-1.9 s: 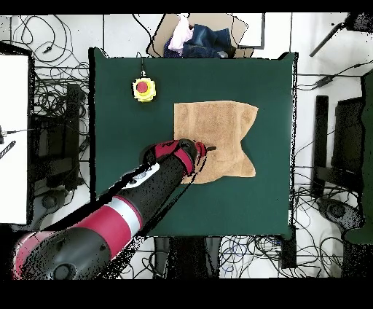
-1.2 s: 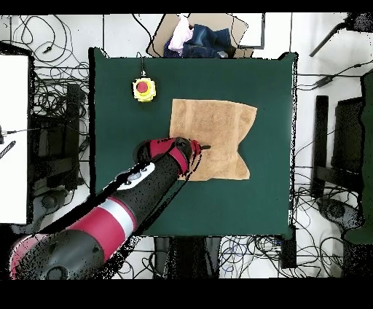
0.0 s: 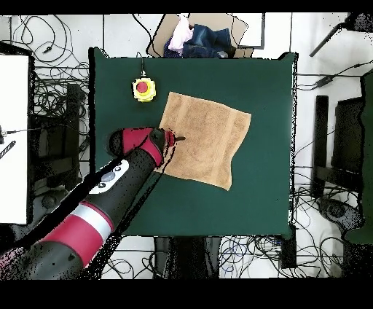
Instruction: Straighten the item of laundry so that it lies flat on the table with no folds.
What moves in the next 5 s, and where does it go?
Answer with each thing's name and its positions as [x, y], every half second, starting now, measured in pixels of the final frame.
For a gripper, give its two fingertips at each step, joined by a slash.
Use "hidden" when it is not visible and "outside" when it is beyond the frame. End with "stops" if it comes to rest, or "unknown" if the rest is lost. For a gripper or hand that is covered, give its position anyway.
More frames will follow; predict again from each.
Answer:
gripper: [172, 139]/[180, 137] [167, 133]/[175, 131] [175, 130]/[184, 129] [201, 125]/[210, 125] [205, 133]/[214, 133] stops

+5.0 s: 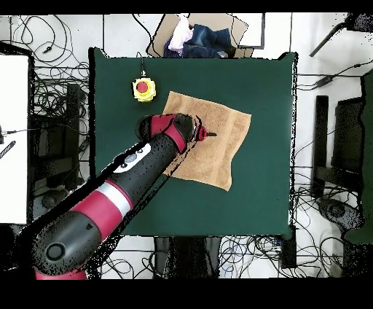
tan towel: [198, 139] [198, 139] [197, 139] [197, 139] [196, 139] [196, 139] [195, 139] [191, 139] [186, 137] [182, 135] [178, 133]
gripper: [205, 133]/[212, 134] [204, 133]/[212, 134] [204, 134]/[211, 135] [203, 134]/[211, 135] [202, 134]/[210, 135] [202, 134]/[210, 135] [201, 134]/[209, 135] [196, 132]/[204, 134] [188, 130]/[195, 132] [184, 127]/[191, 130] [178, 121]/[186, 125]

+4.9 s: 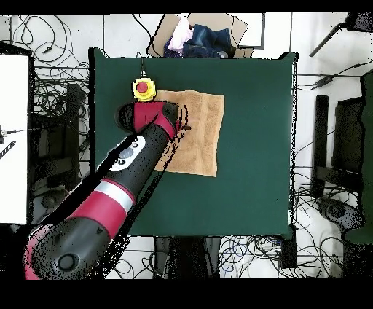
gripper: [179, 122]/[187, 126] [173, 121]/[182, 126] [187, 142]/[196, 147] [206, 154]/[215, 160] [206, 160]/[215, 164] stops

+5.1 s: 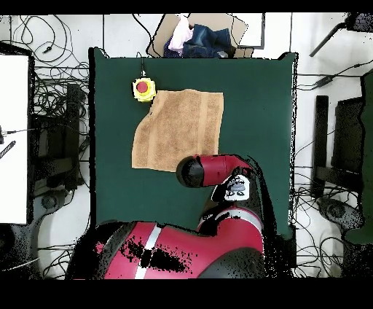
tan towel: [178, 132] [178, 132] [178, 132] [178, 132] [180, 132] [190, 135] [193, 137] [194, 138] [195, 139] [206, 148] [216, 157]
gripper: [207, 161]/[216, 164] [207, 161]/[216, 164] [207, 161]/[217, 164] [207, 161]/[217, 164] [209, 161]/[219, 163] [223, 160]/[233, 162] [229, 161]/[239, 162] [229, 161]/[239, 162] [231, 163]/[241, 163] [244, 174]/[254, 173] [253, 184]/[263, 183]

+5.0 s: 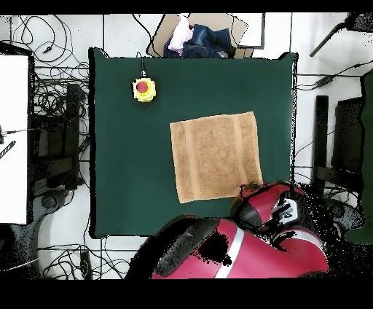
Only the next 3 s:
gripper: [253, 184]/[263, 183] [253, 183]/[263, 184] [249, 185]/[258, 187] [242, 182]/[252, 185] [237, 178]/[247, 180] stops

